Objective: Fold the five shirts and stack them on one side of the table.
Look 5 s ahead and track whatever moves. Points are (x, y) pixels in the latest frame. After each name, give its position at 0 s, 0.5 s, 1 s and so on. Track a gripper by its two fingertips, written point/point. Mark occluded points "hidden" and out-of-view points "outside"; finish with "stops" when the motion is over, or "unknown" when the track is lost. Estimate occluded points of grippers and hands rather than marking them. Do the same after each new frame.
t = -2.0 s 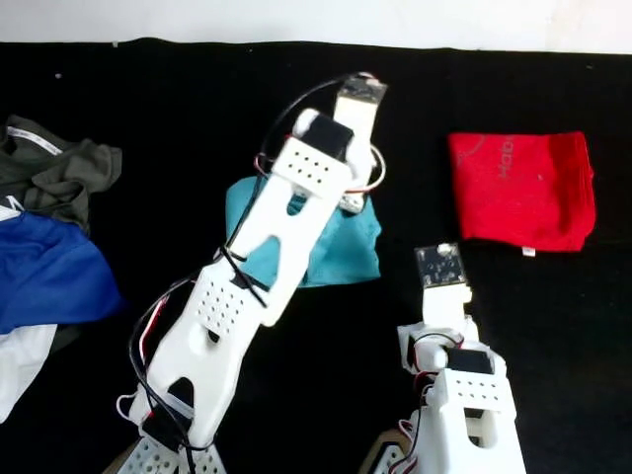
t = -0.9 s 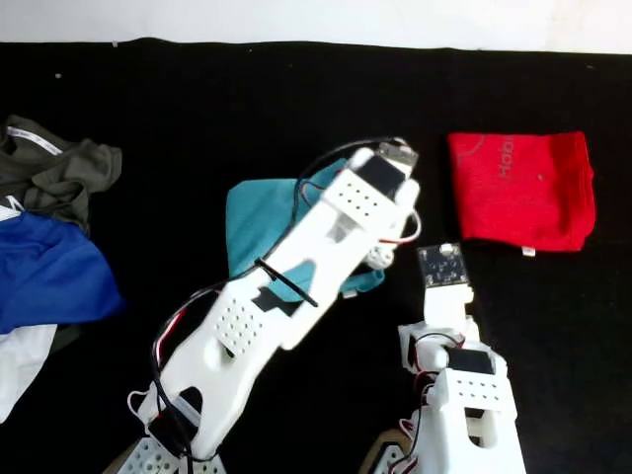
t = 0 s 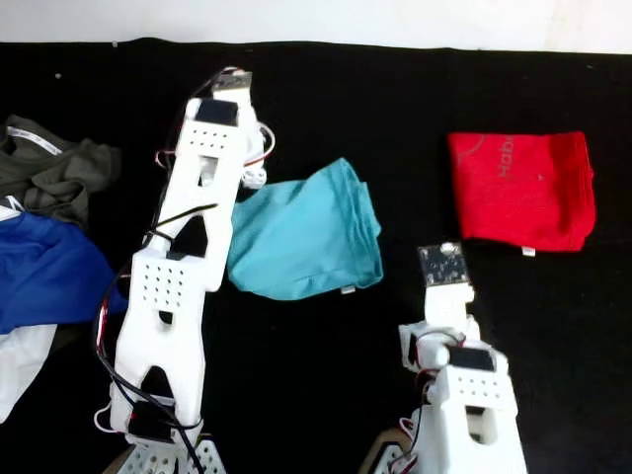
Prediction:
folded turquoise shirt: (308, 233) (308, 233) (317, 238) (326, 244) (326, 244) (323, 245) (307, 246) stops
left gripper: (246, 201)/(234, 199) (245, 201)/(233, 199) (244, 199)/(229, 196) (244, 197)/(225, 194) (268, 217)/(242, 208) (254, 269)/(238, 264) (232, 261)/(215, 257) (211, 257)/(191, 254) (179, 256)/(159, 257) (169, 254)/(149, 256) (163, 253)/(143, 256)
right gripper: (417, 344)/(433, 343) (377, 256)/(401, 250) (381, 263)/(401, 258) (385, 271)/(401, 267) (384, 208)/(404, 204) (373, 202)/(390, 199) (358, 188)/(377, 182) (356, 194)/(380, 187) (354, 212)/(379, 206) (351, 204)/(377, 199) (346, 198)/(372, 193)

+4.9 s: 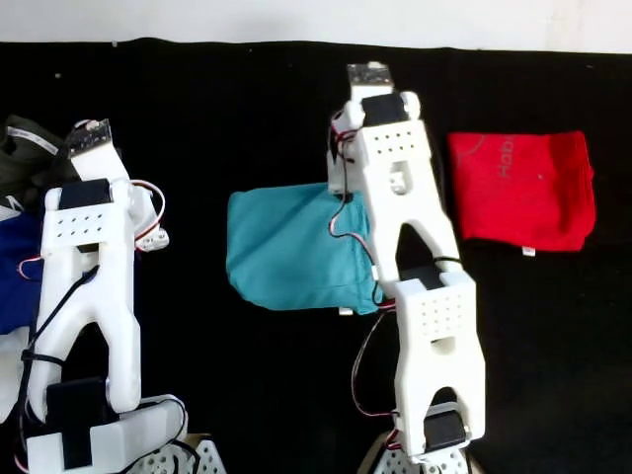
folded turquoise shirt: (306, 247) (306, 247) (306, 247) (308, 246) (325, 238) (382, 216) (464, 193) (499, 185) (519, 184) (520, 189) (520, 191)
left gripper: (163, 253)/(143, 256) (163, 252)/(143, 255) (163, 249)/(143, 253) (163, 248)/(143, 252) (163, 248)/(143, 252) (163, 247)/(143, 251) (163, 244)/(143, 249) (163, 244)/(143, 249) (163, 244)/(143, 249) (157, 244)/(138, 249) (143, 255)/(123, 261)
right gripper: (348, 199)/(373, 195) (344, 194)/(370, 189) (349, 197)/(374, 194) (342, 215)/(361, 212) (356, 217)/(370, 215) (414, 192)/(427, 192) (488, 161)/(501, 163) (530, 168)/(543, 171) (555, 168)/(572, 173) (546, 163)/(569, 169) (546, 163)/(569, 170)

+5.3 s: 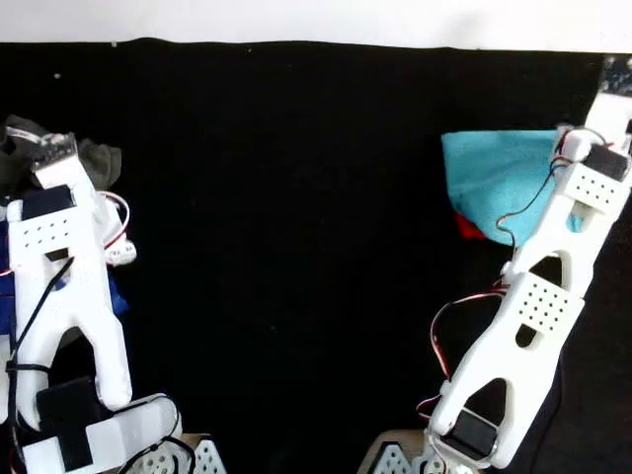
blue shirt with white print: (42, 274) (42, 274) (42, 274) (44, 272) (84, 237) (196, 217) (210, 263) (160, 291) (147, 290) (149, 290) (196, 269)
left gripper: (130, 273)/(109, 276) (88, 267)/(55, 277) outside (5, 237)/(0, 243) (63, 193)/(54, 200) (160, 155)/(151, 164) (157, 223)/(138, 229) (75, 286)/(48, 297) (45, 293)/(20, 306) (54, 287)/(34, 300) (97, 286)/(79, 294)
right gripper: (557, 165)/(581, 173) (521, 145)/(546, 151) (474, 144)/(502, 148) (447, 209)/(476, 209) (428, 288)/(456, 285) (446, 318)/(474, 320) (439, 309)/(467, 309) (335, 312)/(362, 298) (267, 318)/(289, 299) (252, 314)/(266, 298) (326, 216)/(339, 208)

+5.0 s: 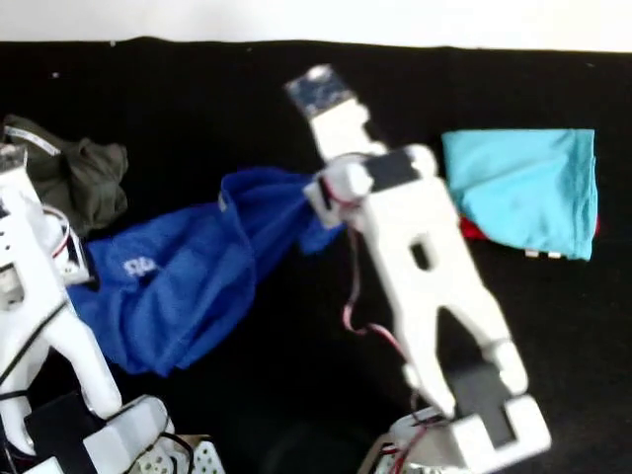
blue shirt with white print: (196, 269) (235, 242) (279, 217) (320, 210) (326, 222) (326, 222) (326, 222) (326, 222) (326, 220) stops
left gripper: (97, 286)/(79, 294) (165, 309)/(146, 311) (220, 327)/(200, 324) (208, 315)/(187, 314) (177, 295)/(153, 299) (156, 291)/(128, 297) (147, 285)/(118, 293) (141, 281)/(113, 290) (141, 281)/(113, 290) (146, 283)/(117, 291) (192, 290)/(156, 288)
right gripper: (326, 216)/(339, 208) (360, 184)/(374, 178) (405, 151)/(418, 147) (453, 136)/(474, 135) (415, 167)/(446, 162) (342, 225)/(371, 214) (297, 295)/(322, 278) (277, 334)/(296, 316) (306, 319)/(319, 308) (386, 272)/(398, 266) (426, 263)/(438, 258)

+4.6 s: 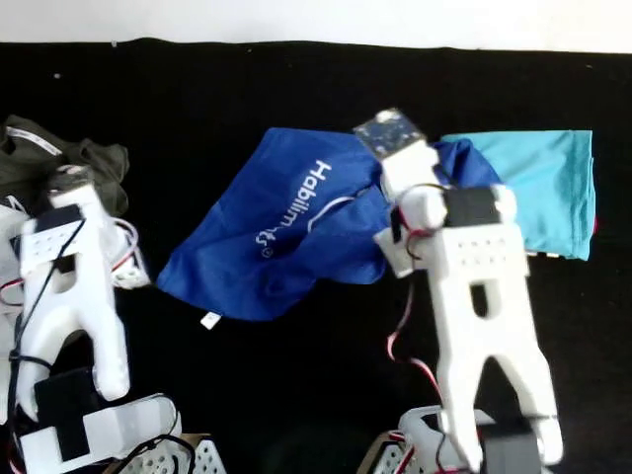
blue shirt with white print: (325, 217) (330, 216) (330, 221) (331, 225) (332, 228) (328, 218) (303, 237) (303, 254) stops
left gripper: (151, 284)/(120, 292) (202, 291)/(165, 287) (193, 288)/(164, 285) (186, 285)/(167, 283) (185, 276)/(173, 274) (172, 241)/(162, 240) (121, 233)/(113, 235) stops
right gripper: (403, 264)/(415, 258) (432, 263)/(444, 258) (432, 281)/(444, 276) (430, 303)/(443, 298) (427, 317)/(440, 312) (426, 289)/(438, 284) (395, 345)/(407, 337) (384, 370)/(406, 354) (373, 383)/(395, 367) (373, 366)/(397, 352) (377, 339)/(402, 328)

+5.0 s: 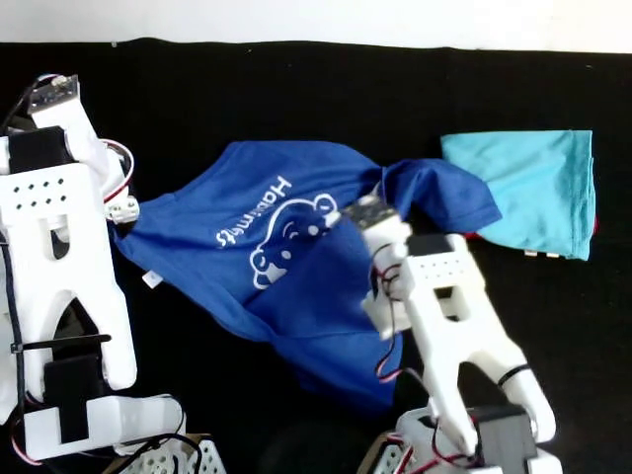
blue shirt with white print: (303, 254) (303, 254) (307, 241) (310, 234) (310, 234) (310, 233) (308, 229) (303, 215) (313, 233) (333, 273) (353, 314)
left gripper: (124, 232)/(116, 235) (124, 232)/(116, 235) (124, 232)/(116, 235) (124, 232)/(116, 235) (124, 232)/(116, 235) (124, 232)/(116, 235) (132, 255)/(123, 258) (129, 233)/(120, 238) (103, 220)/(93, 226) (67, 241)/(56, 245) (31, 261)/(19, 265)
right gripper: (377, 339)/(402, 328) (349, 366)/(368, 351) (372, 315)/(390, 304) (373, 311)/(394, 300) (362, 342)/(381, 330) (375, 337)/(388, 329) (405, 306)/(418, 299) (440, 246)/(453, 241) (480, 230)/(497, 225) (527, 247)/(550, 244) (574, 264)/(602, 264)

